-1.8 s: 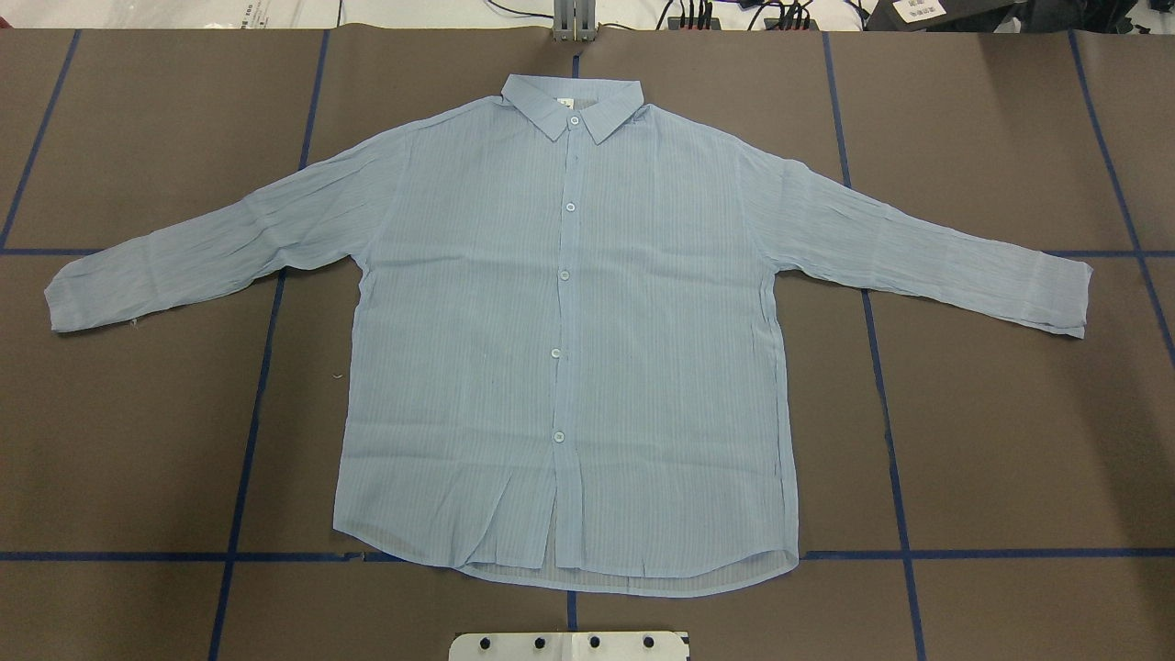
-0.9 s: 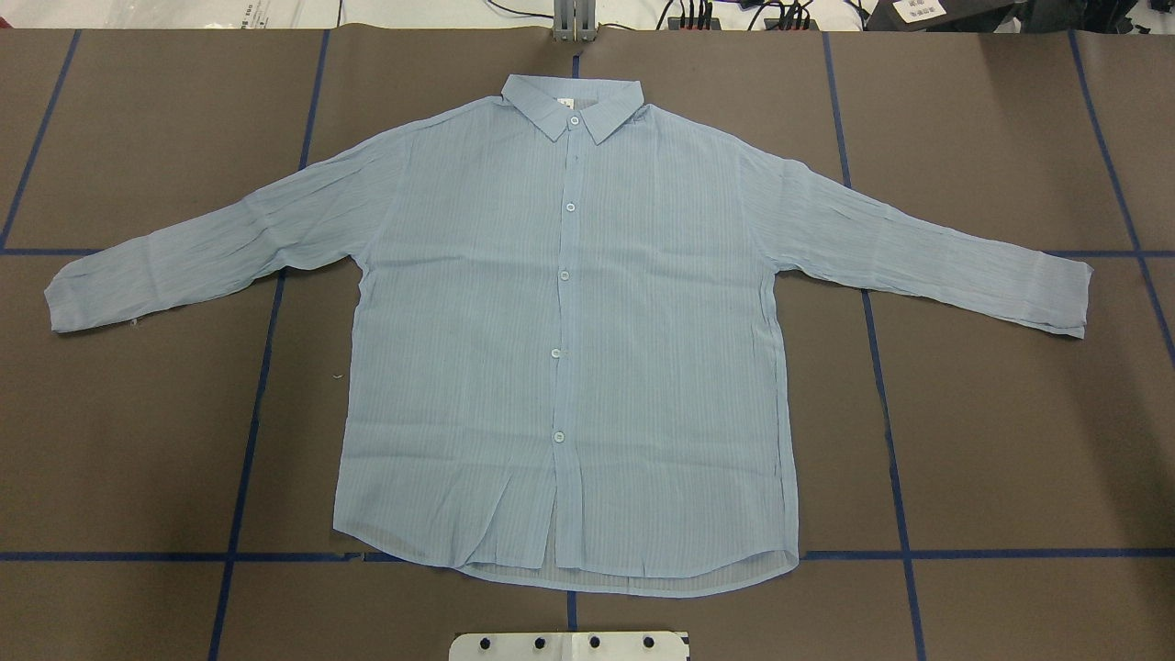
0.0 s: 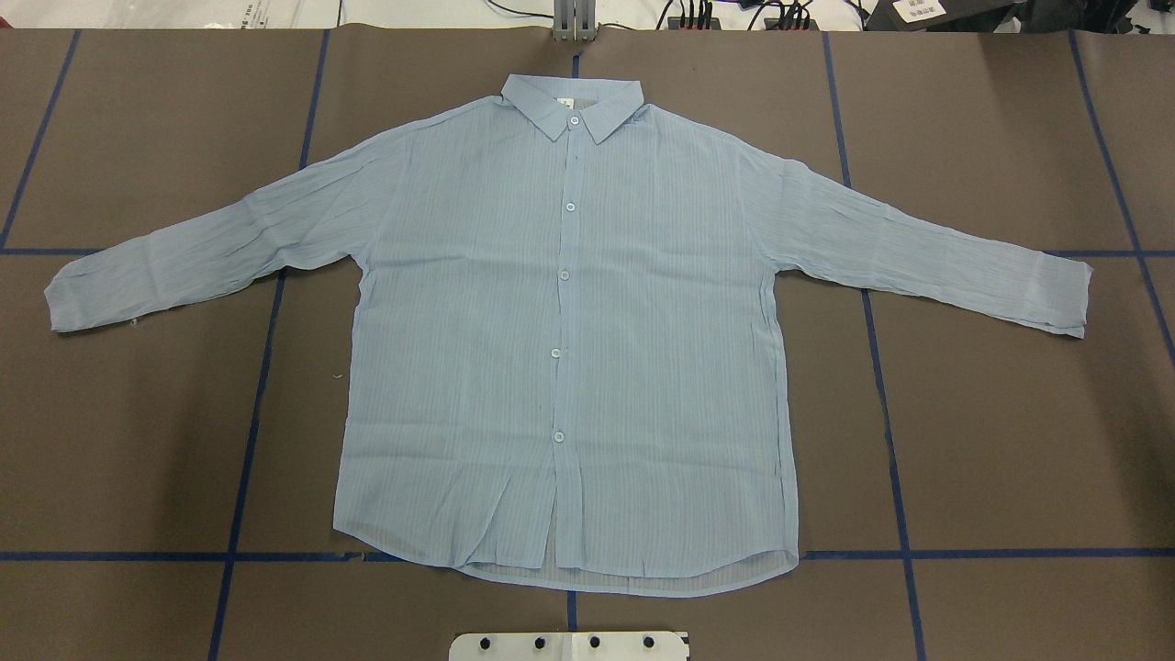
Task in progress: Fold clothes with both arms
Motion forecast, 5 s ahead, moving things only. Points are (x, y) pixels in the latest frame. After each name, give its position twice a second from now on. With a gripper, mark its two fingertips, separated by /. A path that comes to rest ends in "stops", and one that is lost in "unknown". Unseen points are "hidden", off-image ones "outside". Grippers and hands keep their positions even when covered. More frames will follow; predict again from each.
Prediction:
light blue button-up shirt: (569, 323) (569, 323) (569, 323) (569, 323) (569, 323) (569, 323) (563, 323) (554, 324) (544, 325) stops
robot's right gripper: outside (1084, 260)/(1143, 266) (1063, 293)/(1107, 303) (1056, 292)/(1080, 297) (1055, 287)/(1058, 287) (1048, 265)/(1048, 266) (999, 210)/(999, 210) (814, 161)/(815, 161) (630, 180)/(630, 180) (530, 223)/(531, 223) (501, 237)/(503, 237)

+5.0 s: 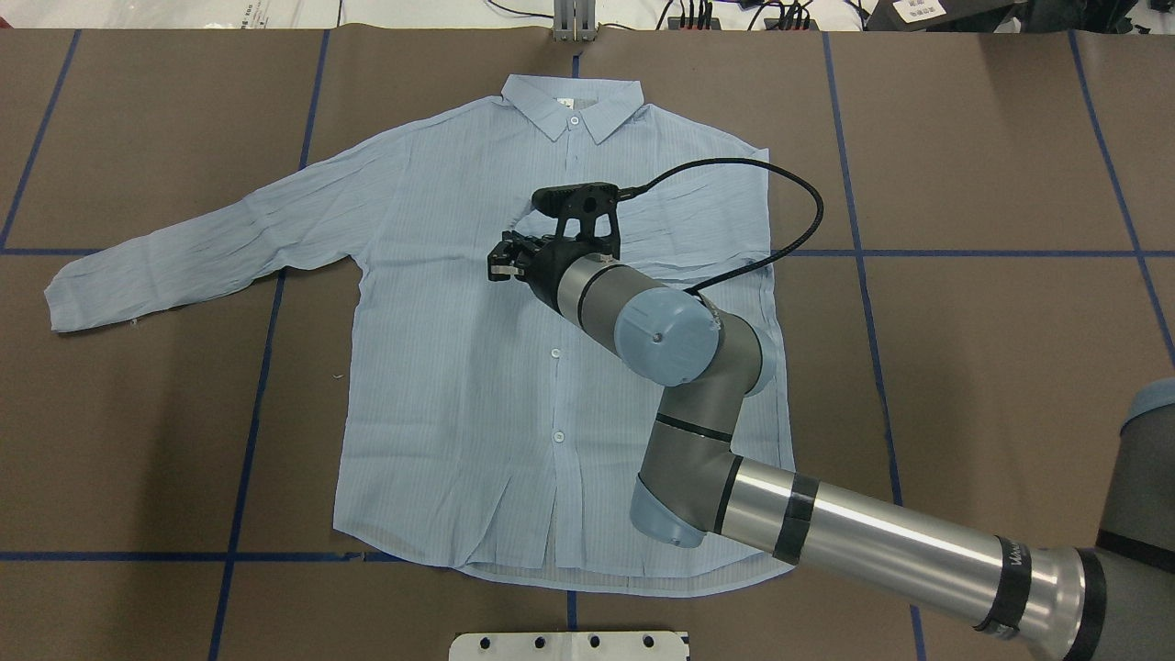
robot's left gripper: outside outside outside outside outside outside (23, 288)/(67, 289) (45, 305)/(89, 307) (46, 311)/(88, 313) (51, 313)/(89, 315) (58, 319)/(95, 322)
robot's right gripper: (504, 238)/(506, 237) (467, 232)/(478, 231) (456, 209)/(517, 209) (622, 128)/(692, 130) (869, 99)/(938, 87) (971, 118)/(1040, 103) (978, 124)/(1047, 109) stops

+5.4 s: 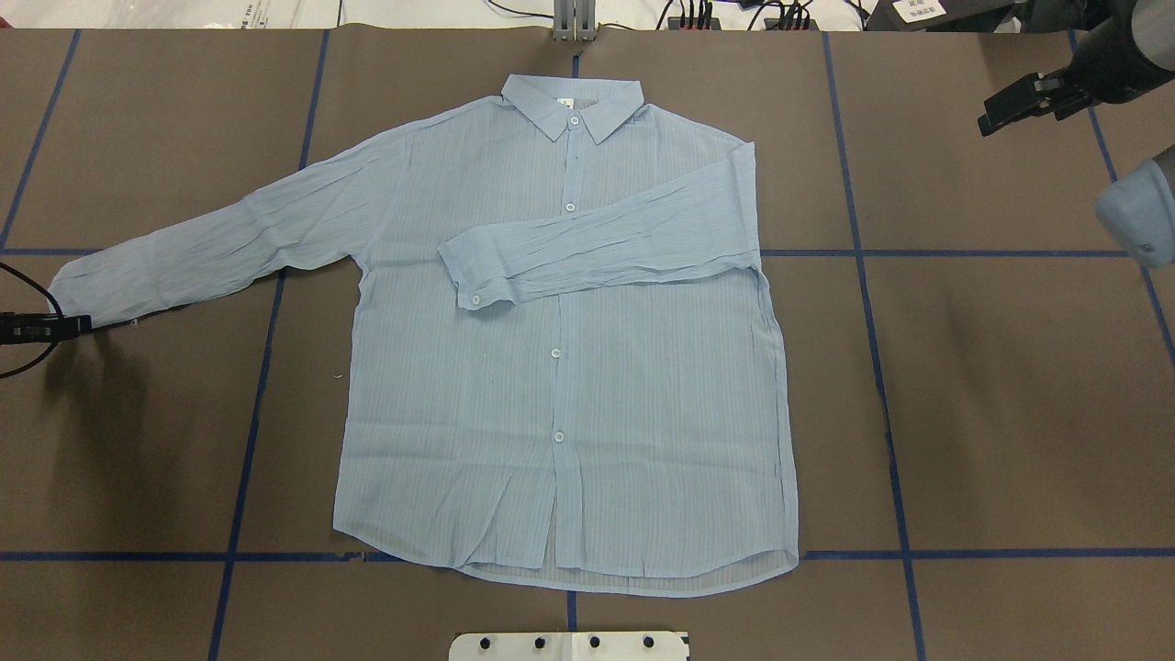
light blue button-up shirt: (536, 327) (540, 327) (545, 327) (551, 329) (559, 333) (566, 337) stops
robot's left gripper: (59, 321)/(91, 323) (72, 310)/(73, 310) (139, 256)/(140, 256) (274, 178)/(274, 178) (482, 130)/(482, 130) (575, 176)/(576, 176) (630, 270)/(639, 268) (596, 309)/(654, 308) (508, 291)/(570, 300) (391, 321)/(453, 335) (286, 373)/(351, 382)
robot's right gripper: (982, 128)/(1051, 113) (982, 128)/(1051, 113) (981, 127)/(1050, 112) (982, 127)/(1051, 113) (982, 128)/(1051, 113) (983, 129)/(1051, 114) (983, 130)/(1052, 115) (960, 134)/(1029, 122) (854, 197)/(927, 194) (762, 333)/(836, 340) (764, 397)/(838, 404)

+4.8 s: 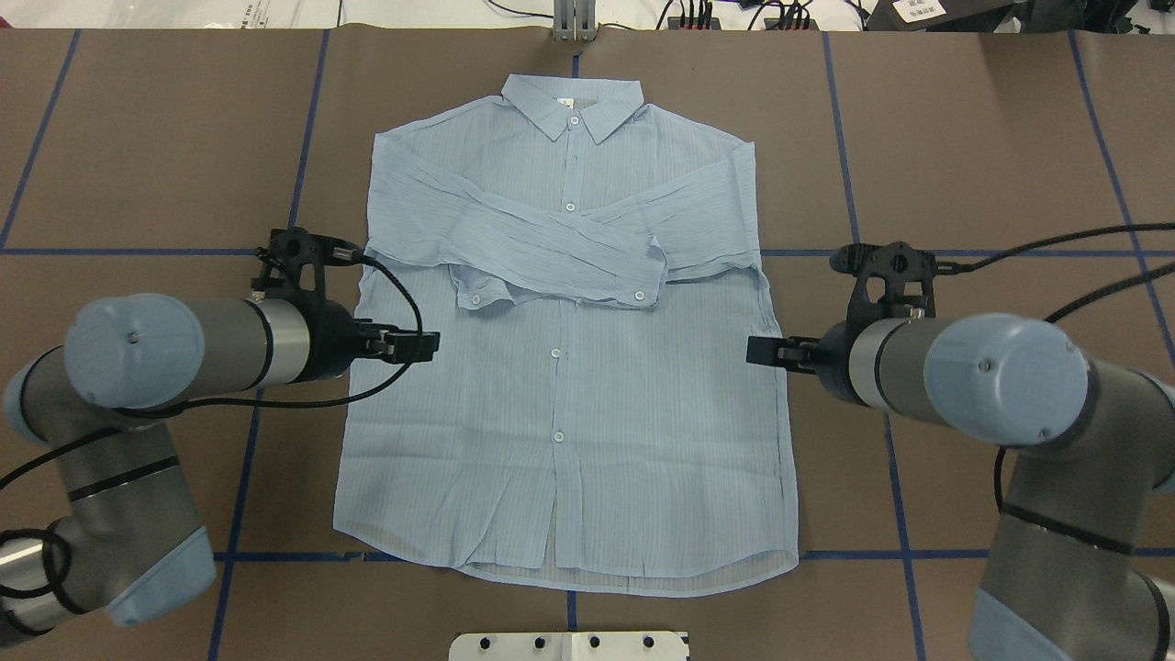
robot's left gripper: (314, 351)/(377, 361) (281, 427)/(347, 432) (295, 483)/(360, 484) (338, 486)/(373, 487) (341, 491)/(369, 492) (340, 504)/(369, 506) (345, 510)/(365, 511) (357, 509)/(357, 509) (366, 509)/(367, 509) (375, 509)/(375, 509) (376, 507)/(376, 507)
robot's right gripper: (763, 389)/(837, 397) (763, 399)/(838, 407) (762, 398)/(836, 406) (759, 398)/(834, 406) (759, 400)/(833, 407) (758, 401)/(832, 408) (757, 403)/(830, 410) (750, 409)/(822, 415) (745, 436)/(815, 444) (743, 490)/(799, 496) (761, 530)/(805, 534)

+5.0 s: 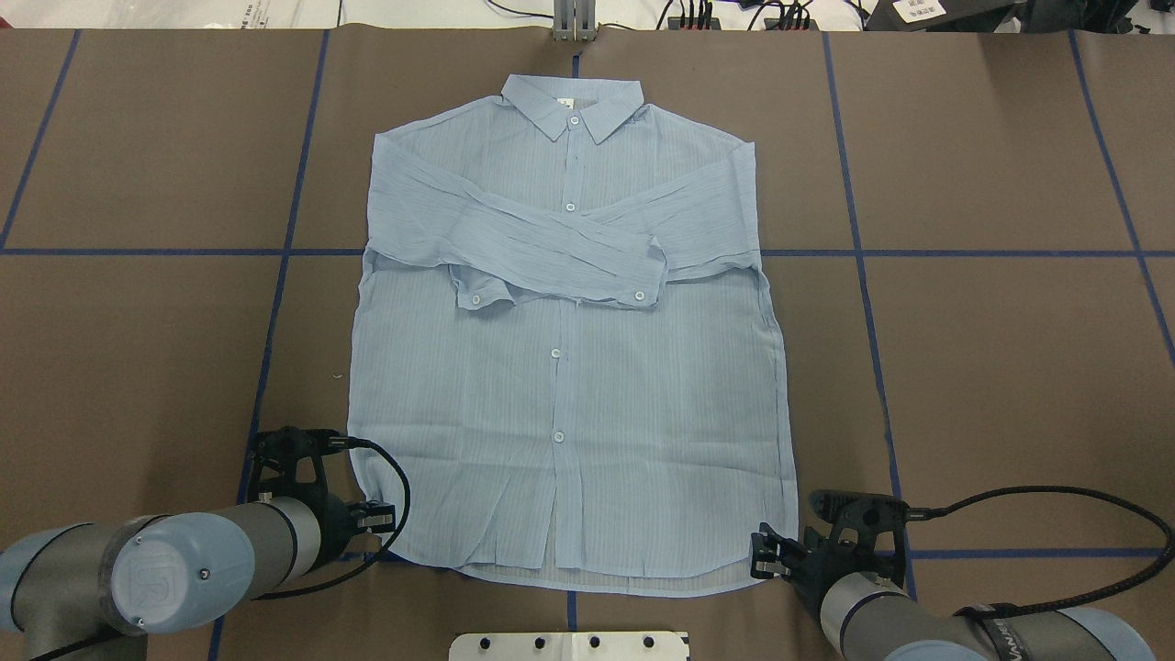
light blue button-up shirt: (567, 338) (567, 338) (567, 338) (567, 338) (567, 338) (567, 338) (568, 341) (566, 413) (557, 458) (562, 396) (553, 339)
robot's left gripper: (376, 507)/(376, 507) (375, 503)/(376, 503) (375, 503)/(375, 503) (374, 503)/(374, 503) (373, 503)/(373, 503) (373, 502)/(373, 502) (361, 503)/(361, 503) (301, 562)/(302, 562) (290, 590)/(291, 590) (306, 405)/(306, 405) (322, 275)/(323, 275)
robot's right gripper: (761, 529)/(804, 532) (761, 548)/(801, 550) (767, 557)/(797, 558) (780, 554)/(802, 554) (782, 554)/(806, 555) (790, 550)/(790, 550) (799, 548)/(799, 548) (854, 606)/(854, 606) (854, 595)/(854, 595) (868, 456)/(868, 456) (777, 324)/(777, 324)

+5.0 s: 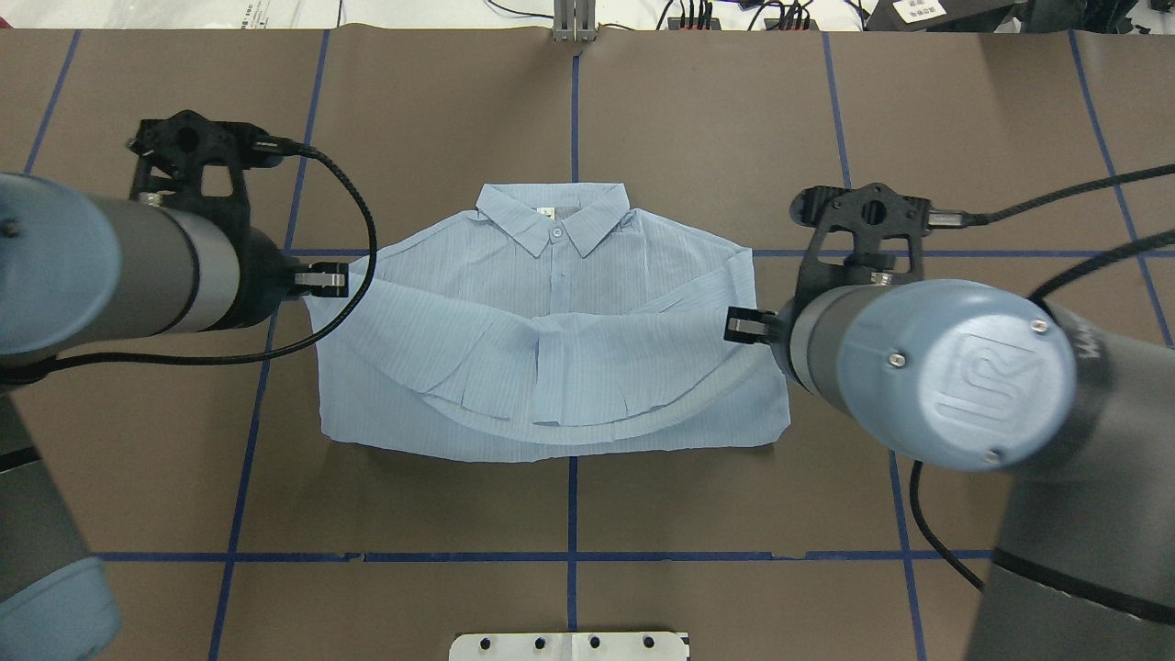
robot's left gripper: (317, 281)/(318, 281) (359, 223)/(360, 223) (356, 209)/(357, 209) (358, 211)/(359, 211) (359, 207)/(369, 208) (329, 214)/(392, 225) (289, 273)/(354, 284) (309, 333)/(370, 341) (326, 370)/(370, 377) (330, 395)/(369, 401) (350, 399)/(350, 399)
robot's right gripper: (784, 330)/(784, 330) (734, 257)/(734, 257) (742, 252)/(742, 252) (736, 250)/(736, 250) (732, 243)/(743, 245) (724, 229)/(782, 236) (734, 235)/(804, 240) stops

